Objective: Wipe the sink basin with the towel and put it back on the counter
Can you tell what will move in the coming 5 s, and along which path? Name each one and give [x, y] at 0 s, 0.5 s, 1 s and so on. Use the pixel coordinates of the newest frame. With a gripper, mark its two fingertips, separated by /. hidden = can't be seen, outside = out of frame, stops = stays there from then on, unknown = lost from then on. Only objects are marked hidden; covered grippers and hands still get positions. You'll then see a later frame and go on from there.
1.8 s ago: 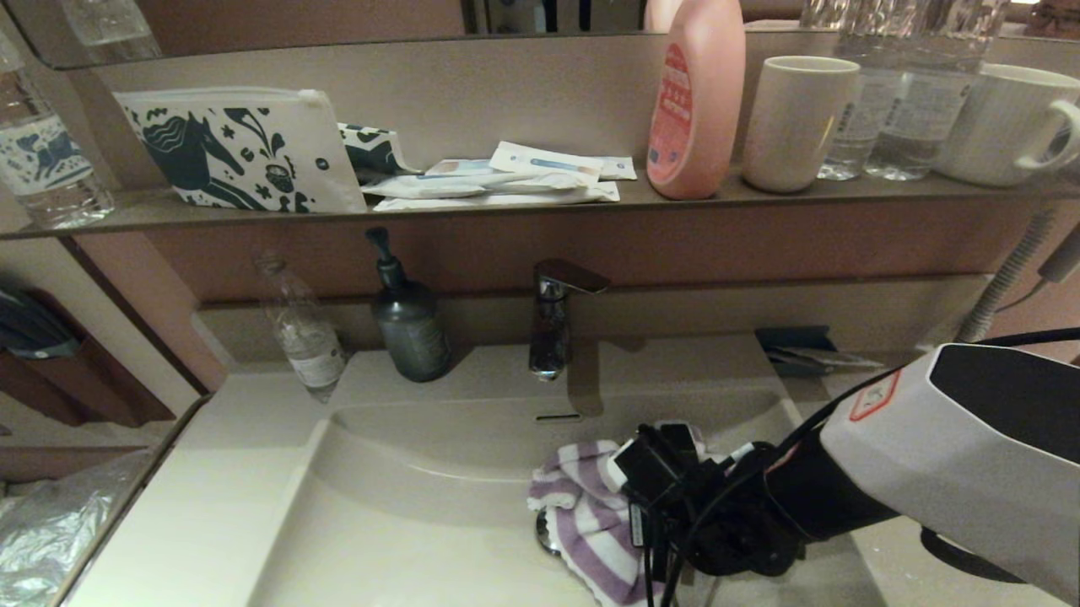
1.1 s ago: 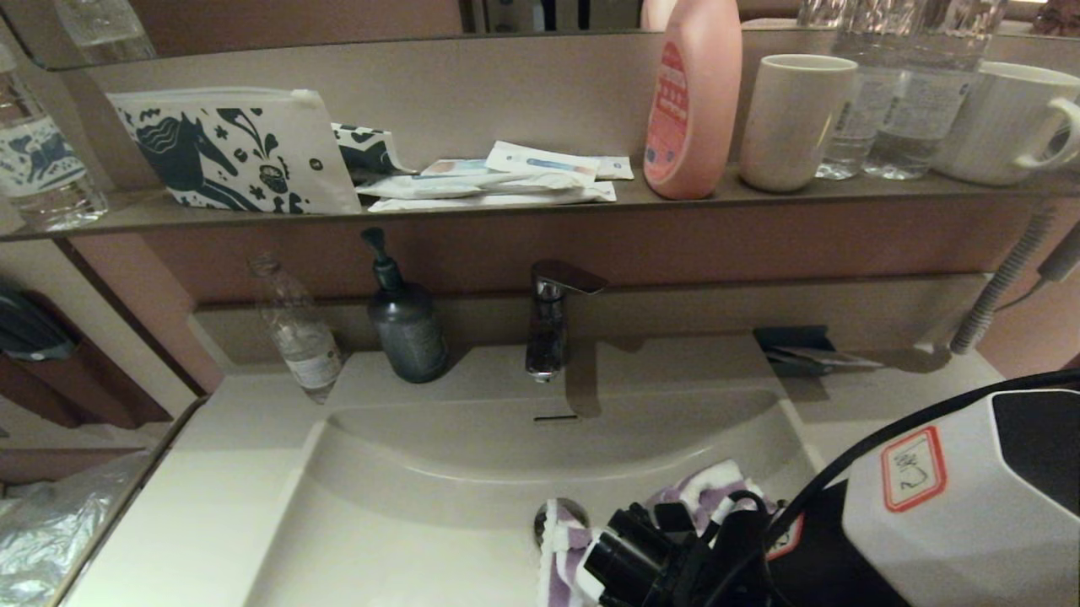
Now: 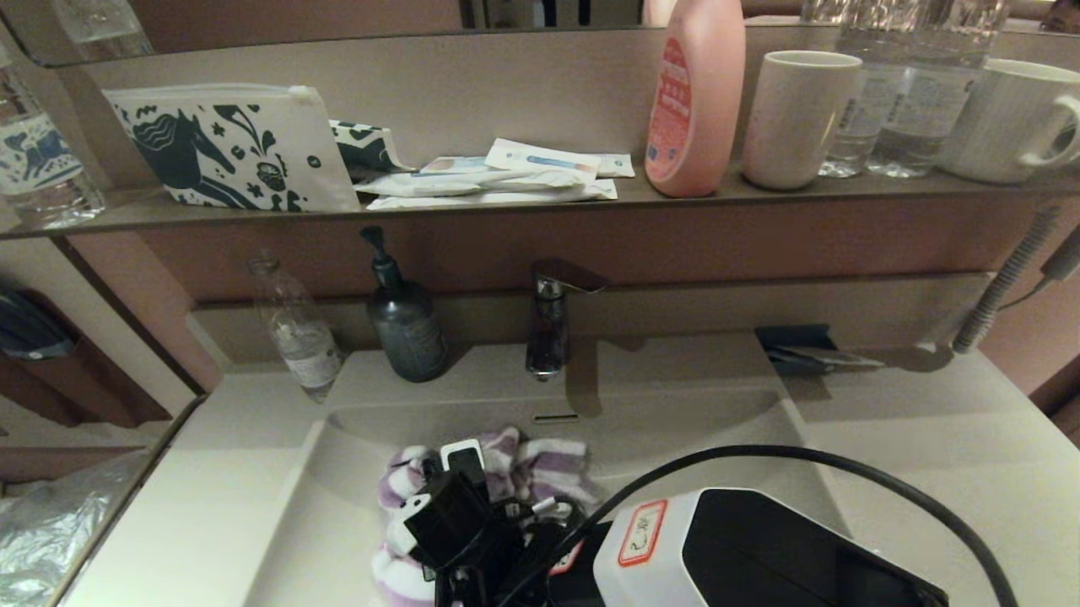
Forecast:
purple and white striped towel: [472, 516] [471, 499] [509, 490] [549, 483] [594, 474] [650, 463] [700, 447] [734, 431] [811, 420] [900, 408] [975, 410]
robot's right gripper: [450, 509]/[453, 508] [448, 466]/[450, 465] [492, 459]/[494, 458] [555, 435]/[557, 435] [617, 435]/[620, 435] [672, 423]/[675, 423] [737, 411]/[740, 411] [772, 405]/[774, 405] [814, 396]/[817, 396] [905, 372]/[909, 371] outside

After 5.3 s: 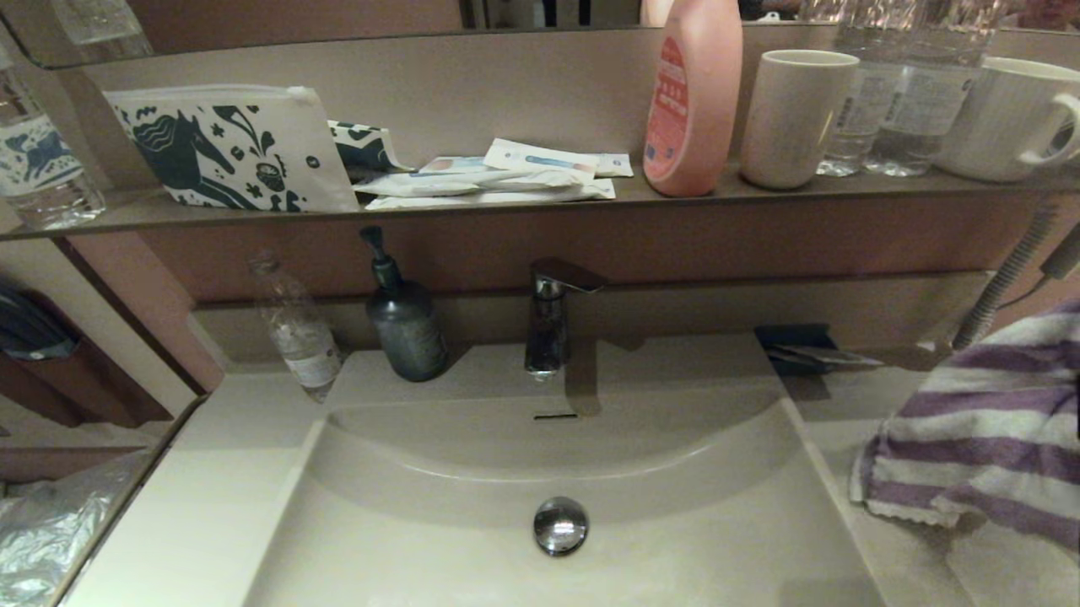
purple and white striped towel: [996, 427] [996, 431] [997, 436] [1007, 441] [1005, 447] [997, 469] stops
robot's right gripper: outside [1038, 385]/[1043, 386] outside outside [1052, 399]/[1056, 399] [994, 448]/[998, 448] [977, 435]/[1051, 438] [1031, 421]/outside [1038, 400]/outside outside outside

